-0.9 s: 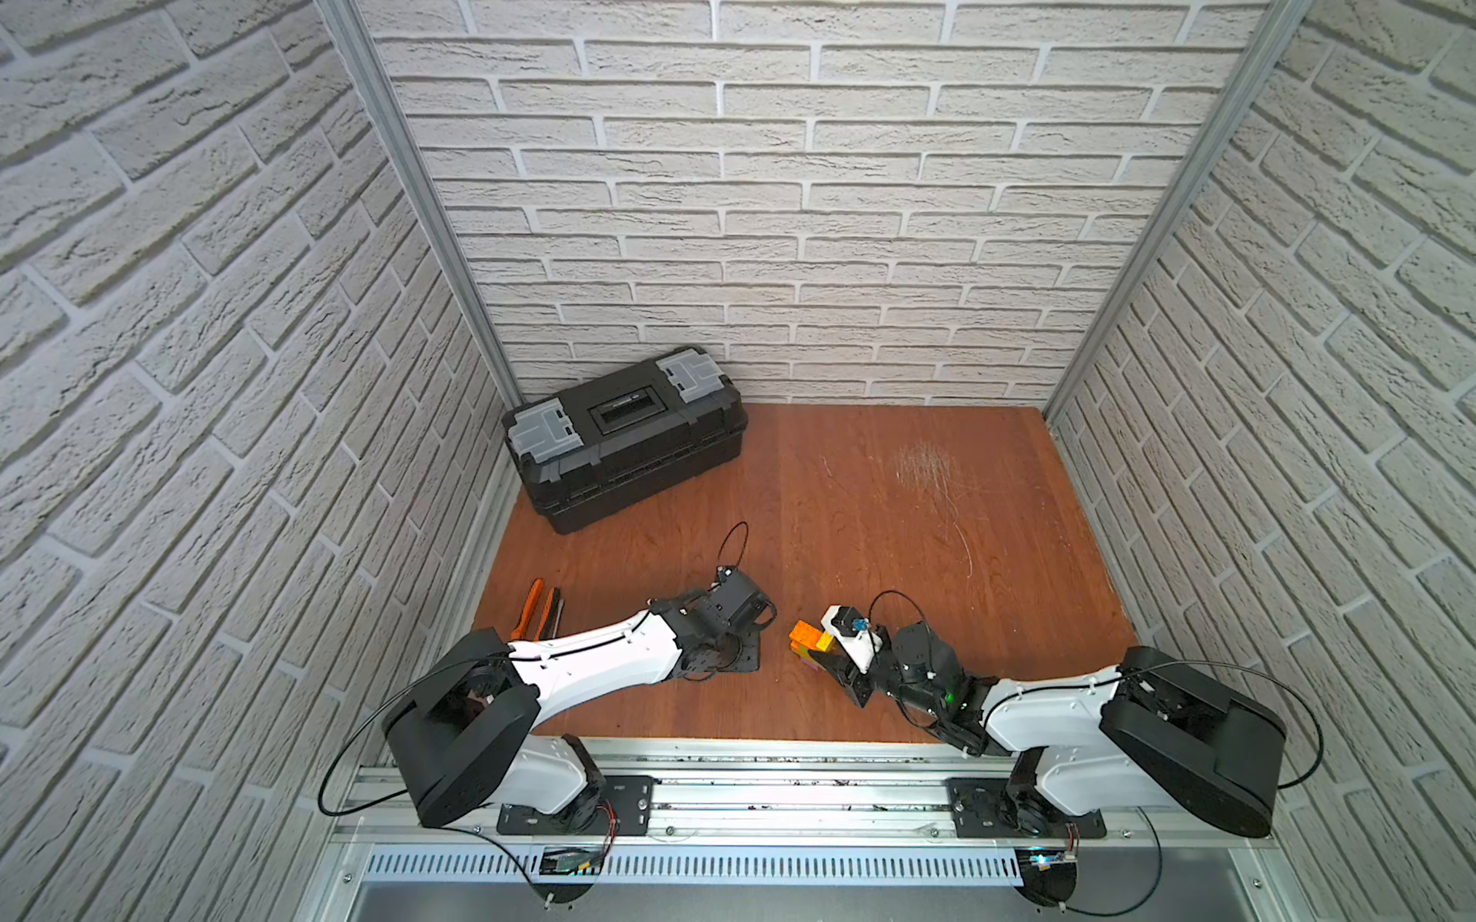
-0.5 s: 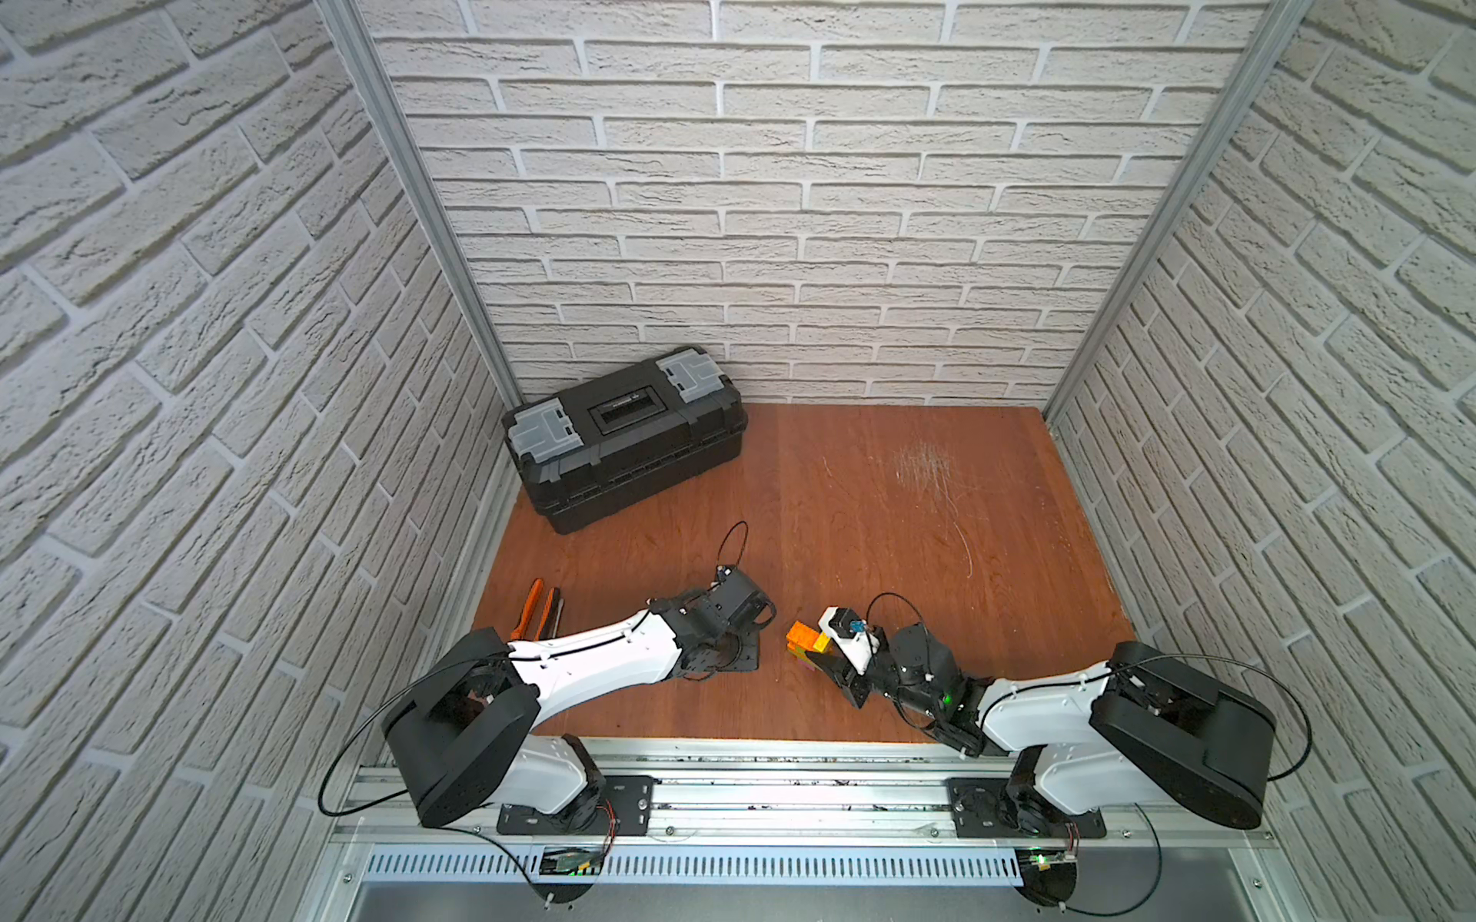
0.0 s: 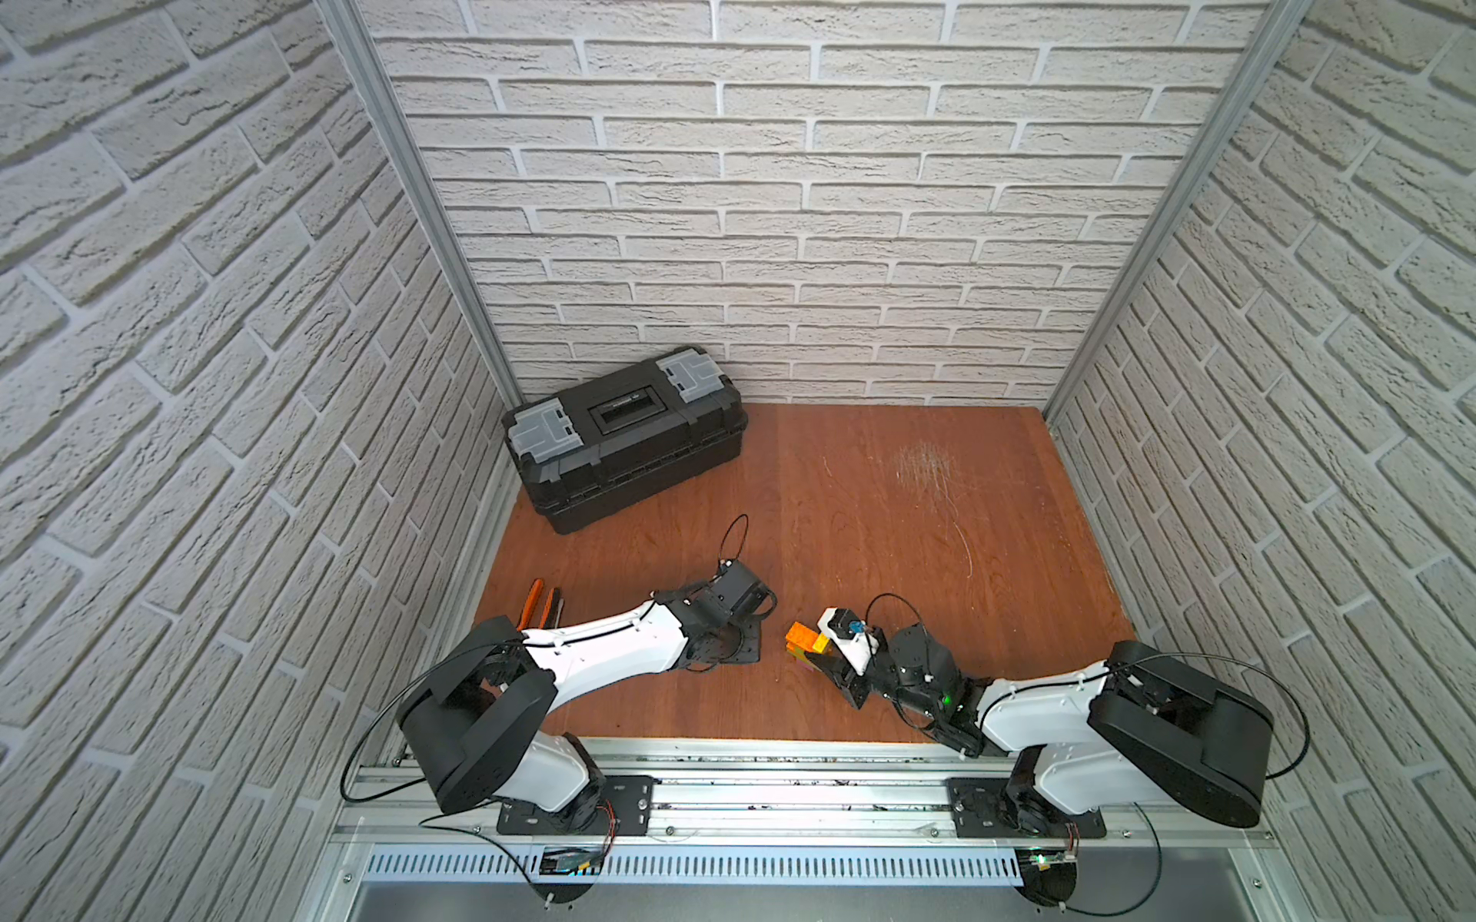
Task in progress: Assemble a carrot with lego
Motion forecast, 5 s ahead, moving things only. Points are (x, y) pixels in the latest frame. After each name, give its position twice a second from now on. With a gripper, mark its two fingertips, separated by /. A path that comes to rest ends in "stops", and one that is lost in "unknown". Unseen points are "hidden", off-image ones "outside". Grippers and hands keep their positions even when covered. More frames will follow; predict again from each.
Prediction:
robot's left gripper: (735, 642)/(749, 642) (739, 643)/(753, 644) (738, 644)/(749, 644) (740, 611)/(751, 612) (779, 617)/(789, 620) (782, 632)/(792, 636) stops

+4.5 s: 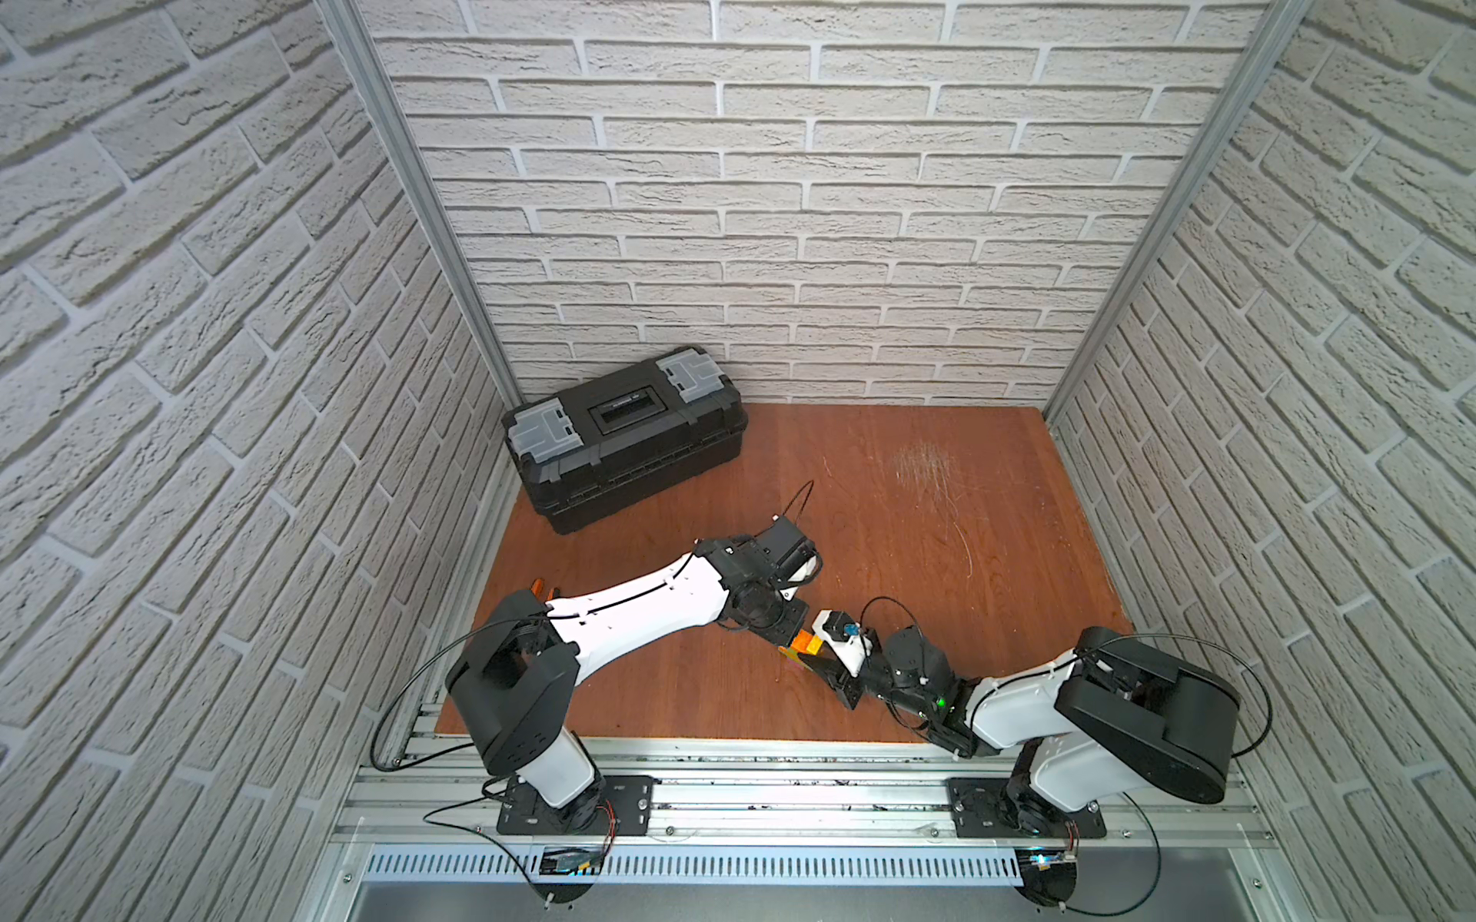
orange, yellow, green and pink lego assembly: (803, 645) (804, 645) (806, 645) (807, 645) (792, 627) (777, 610) (766, 595) (758, 599) stops
robot's left gripper: (783, 627)/(793, 633) (784, 627)/(794, 633) (786, 630)/(796, 636) (744, 608)/(800, 630) (695, 561)/(757, 562) (690, 582)/(751, 583) (668, 585)/(729, 584) (661, 593)/(722, 593) (651, 593)/(713, 593) (602, 550)/(665, 545) (524, 548)/(582, 526)
robot's right gripper: (799, 657)/(809, 641) (800, 656)/(810, 640) (800, 655)/(810, 639) (798, 657)/(808, 641) (800, 661)/(809, 645) (785, 602)/(794, 592) (769, 592)/(777, 585) (766, 603)/(780, 595) (769, 608)/(794, 592) (843, 567)/(889, 539) (955, 544)/(1018, 544)

